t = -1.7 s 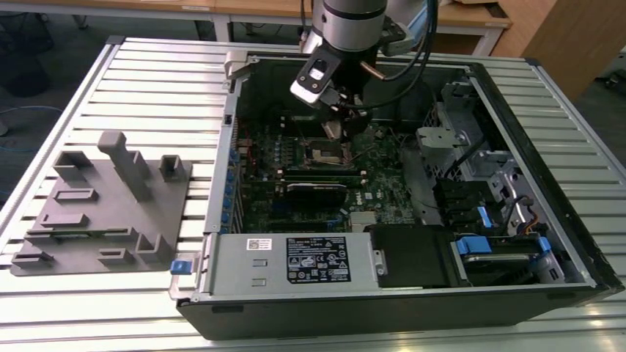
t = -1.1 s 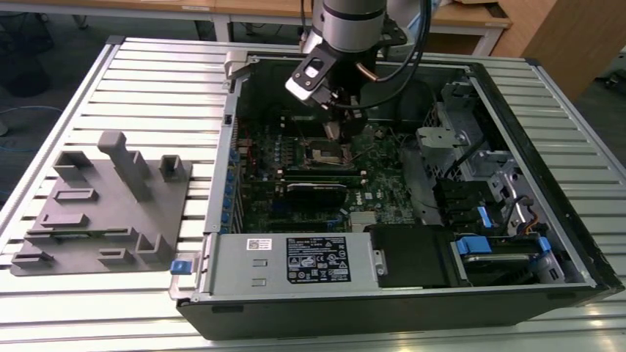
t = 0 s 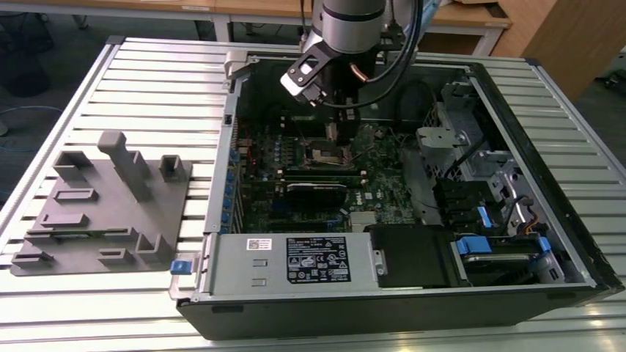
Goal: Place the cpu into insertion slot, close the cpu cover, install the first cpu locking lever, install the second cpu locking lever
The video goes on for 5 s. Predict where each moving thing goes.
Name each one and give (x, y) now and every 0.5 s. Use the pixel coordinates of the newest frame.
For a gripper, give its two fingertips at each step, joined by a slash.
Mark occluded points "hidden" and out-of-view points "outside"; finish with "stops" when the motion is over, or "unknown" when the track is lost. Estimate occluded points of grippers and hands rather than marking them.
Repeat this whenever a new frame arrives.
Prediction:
cpu chip: (342, 139) (340, 140) (337, 142) (334, 146) (334, 146) (333, 146) (332, 147) (331, 149) stops
gripper: (342, 152)/(339, 133) (340, 153)/(338, 134) (338, 155)/(335, 137) (335, 158)/(333, 140) (335, 159)/(332, 140) (334, 159)/(332, 140) (333, 159)/(331, 141) (332, 161)/(330, 143) stops

